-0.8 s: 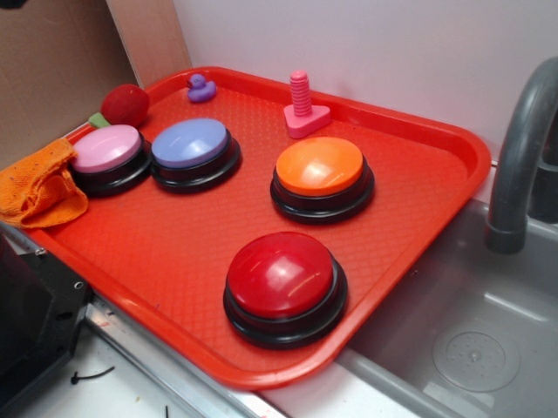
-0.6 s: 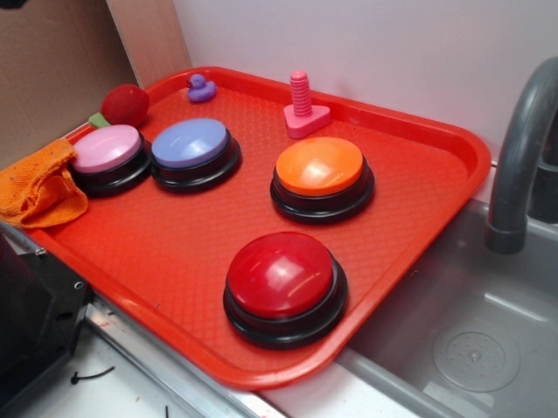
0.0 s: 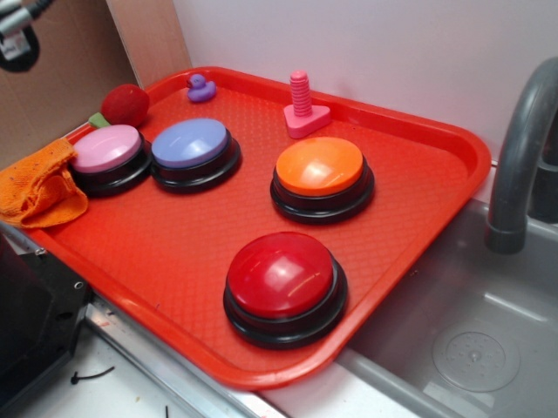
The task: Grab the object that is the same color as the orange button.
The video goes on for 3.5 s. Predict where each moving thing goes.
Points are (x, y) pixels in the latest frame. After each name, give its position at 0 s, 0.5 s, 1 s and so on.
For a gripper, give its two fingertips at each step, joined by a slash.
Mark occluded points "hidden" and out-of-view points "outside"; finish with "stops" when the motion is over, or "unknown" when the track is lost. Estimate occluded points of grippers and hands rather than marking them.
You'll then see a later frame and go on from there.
orange cloth: (40, 186) (40, 186) (40, 186) (40, 187) (38, 188) (37, 189) (55, 176) (116, 108)
robot's right gripper: outside/(30, 57) (12, 111)/(35, 134) (28, 157)/(50, 186) (30, 174)/(56, 204) (33, 187)/(61, 217) (38, 197)/(54, 214) (46, 184)/(57, 192) (116, 84)/(128, 85)

